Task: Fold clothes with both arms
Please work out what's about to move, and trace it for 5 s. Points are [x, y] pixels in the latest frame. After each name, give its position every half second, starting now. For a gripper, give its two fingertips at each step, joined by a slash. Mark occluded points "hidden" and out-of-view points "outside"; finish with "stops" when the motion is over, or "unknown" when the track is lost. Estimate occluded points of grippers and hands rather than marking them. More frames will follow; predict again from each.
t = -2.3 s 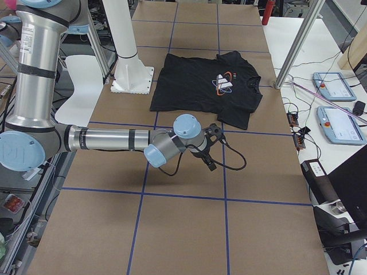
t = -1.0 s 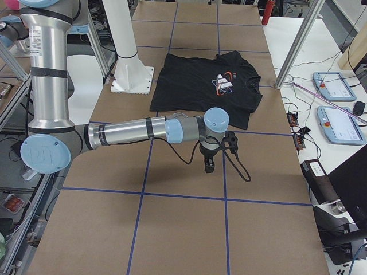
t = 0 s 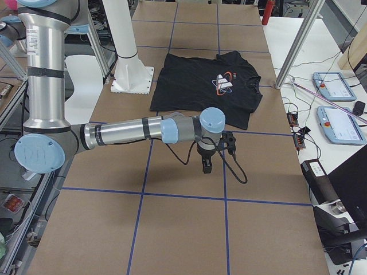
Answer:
robot's right gripper: [202, 152]/[205, 170] [202, 149]/[205, 167] [218, 131]/[219, 147] [240, 121]/[237, 136] [248, 119]/[244, 130] [250, 120]/[247, 130] [249, 121]/[246, 131] [249, 123]/[246, 131] [248, 127]/[247, 128] [246, 125]/[246, 125] [236, 130]/[236, 130]

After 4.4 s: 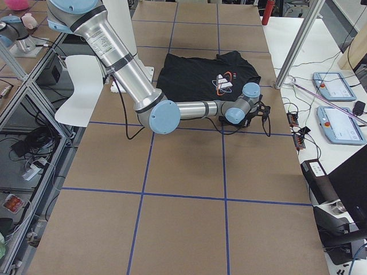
robot's left gripper: [211, 0]/[208, 4] [211, 0]/[208, 4] [211, 0]/[208, 4] [211, 0]/[208, 4] [211, 0]/[208, 4] [211, 0]/[208, 4] [211, 0]/[209, 4] [215, 1]/[211, 5] [224, 10]/[221, 13] [237, 25]/[235, 28] [238, 38]/[237, 42]
robot's right gripper: [248, 125]/[247, 125] [237, 129]/[237, 129] [236, 132]/[236, 133] [239, 125]/[239, 125] [239, 102]/[239, 102] [237, 92]/[237, 92] [236, 91]/[236, 91] [237, 83]/[233, 89] [231, 77]/[225, 88] [221, 81]/[215, 93] [218, 83]/[212, 95]

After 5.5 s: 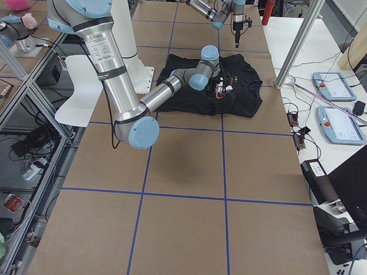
robot's left gripper: [237, 46]/[236, 49] [238, 51]/[237, 54] [238, 54]/[238, 56] [238, 54]/[238, 56] [238, 54]/[238, 56] [239, 53]/[239, 53] [235, 49]/[235, 49] [235, 52]/[236, 52] [236, 63]/[236, 63] [239, 66]/[239, 66] [238, 65]/[240, 66]

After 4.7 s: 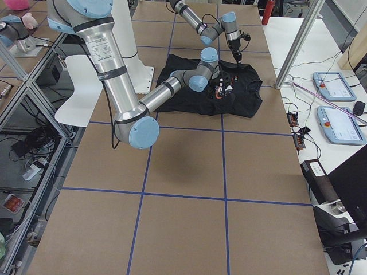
robot's left gripper: [239, 66]/[239, 66] [236, 63]/[239, 65] [224, 53]/[226, 53] [213, 43]/[215, 42] [212, 43]/[214, 42] stops
robot's right gripper: [218, 86]/[212, 98] [218, 86]/[212, 97] [208, 86]/[200, 97] [188, 90]/[178, 99] [170, 93]/[160, 102] [159, 98]/[150, 107] [157, 103]/[148, 109] [156, 105]/[147, 111] [155, 107]/[146, 113] [154, 108]/[147, 112] [152, 108]/[151, 108]

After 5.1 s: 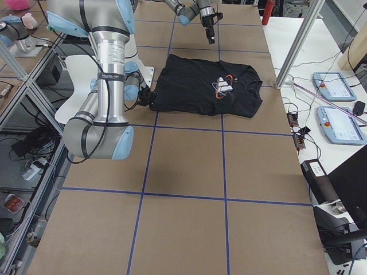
black printed T-shirt: [207, 87] [207, 87] [206, 87] [206, 87] [206, 87] [206, 87] [206, 87] [205, 87] [204, 86] [200, 84] [199, 83]
robot's left gripper: [211, 45]/[213, 44] [205, 46]/[209, 45] [187, 50]/[190, 52] [175, 53]/[178, 56] [170, 55]/[172, 58] [169, 56]/[171, 59] [168, 58]/[170, 60] [169, 59]/[169, 59] [167, 55]/[167, 55] [161, 49]/[161, 49] [163, 42]/[163, 42]
robot's right gripper: [152, 107]/[151, 108] [151, 105]/[151, 105] [150, 106]/[149, 106] [150, 106]/[149, 106] [151, 106]/[150, 106] [151, 105]/[151, 106] [151, 105]/[151, 106] [151, 105]/[151, 105] [151, 103]/[150, 103] [147, 101]/[147, 101] [154, 97]/[154, 98]

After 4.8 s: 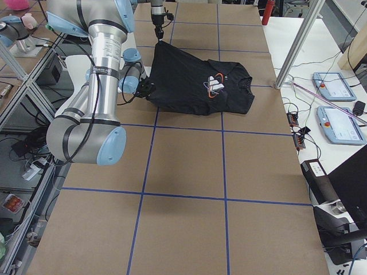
black printed T-shirt: [197, 83] [201, 83] [207, 83] [213, 84] [219, 84] [221, 85] [224, 85] stops
robot's left gripper: [160, 45]/[160, 45] [174, 38]/[174, 38] [196, 38]/[196, 38] [209, 39]/[209, 39] [216, 42]/[217, 43] [228, 47]/[228, 47] [234, 51]/[234, 51] [238, 49]/[240, 49] [239, 46]/[242, 47] stops
robot's right gripper: [149, 99]/[149, 99] [165, 94]/[164, 94] [190, 89]/[189, 90] [207, 94]/[207, 94] [219, 95]/[218, 95] [230, 99]/[229, 99] [237, 103]/[237, 103] [243, 103]/[240, 104] [247, 95]/[237, 101] [225, 98]/[215, 103] [206, 100]/[196, 105]

